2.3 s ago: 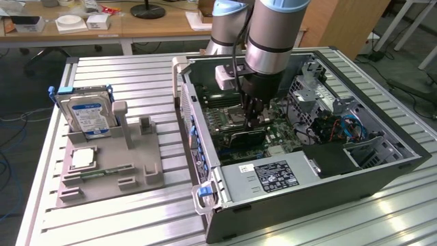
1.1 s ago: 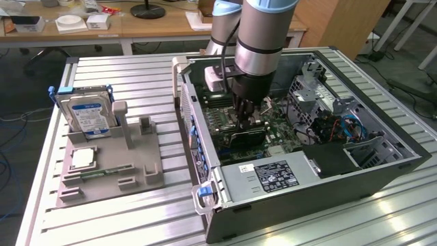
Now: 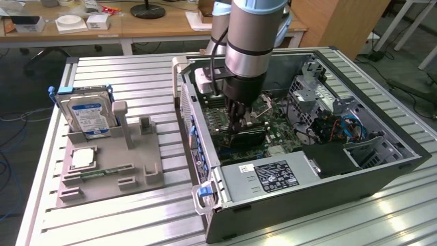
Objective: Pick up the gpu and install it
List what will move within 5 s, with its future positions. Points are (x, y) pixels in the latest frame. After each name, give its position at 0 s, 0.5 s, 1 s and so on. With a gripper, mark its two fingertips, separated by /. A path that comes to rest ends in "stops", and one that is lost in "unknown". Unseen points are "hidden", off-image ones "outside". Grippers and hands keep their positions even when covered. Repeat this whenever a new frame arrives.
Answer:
gripper: (233, 133)/(233, 133) (230, 134)/(230, 134) (227, 135)/(227, 135) (227, 135)/(227, 135) (227, 136)/(227, 136) (228, 133)/(228, 133) (228, 131)/(228, 131) (227, 131)/(227, 131) (223, 131)/(223, 131) (221, 130)/(221, 130) (218, 129)/(218, 129)

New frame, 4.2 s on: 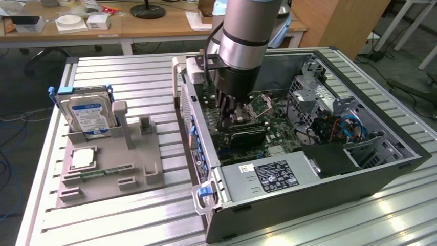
gripper: (222, 130)/(222, 131) (220, 130)/(220, 130) (218, 128)/(218, 128) (215, 126)/(215, 126) (213, 125)/(213, 125) (211, 125)/(211, 125) stops

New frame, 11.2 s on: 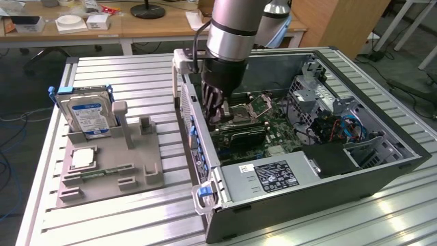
gripper: (208, 131)/(208, 131) (209, 131)/(209, 131) (211, 131)/(211, 131) (214, 130)/(214, 131) (216, 130)/(216, 130) (215, 130)/(215, 130) (215, 129)/(215, 129) (214, 128)/(214, 128) (215, 129)/(215, 129) (216, 133)/(216, 133) (216, 135)/(216, 135)

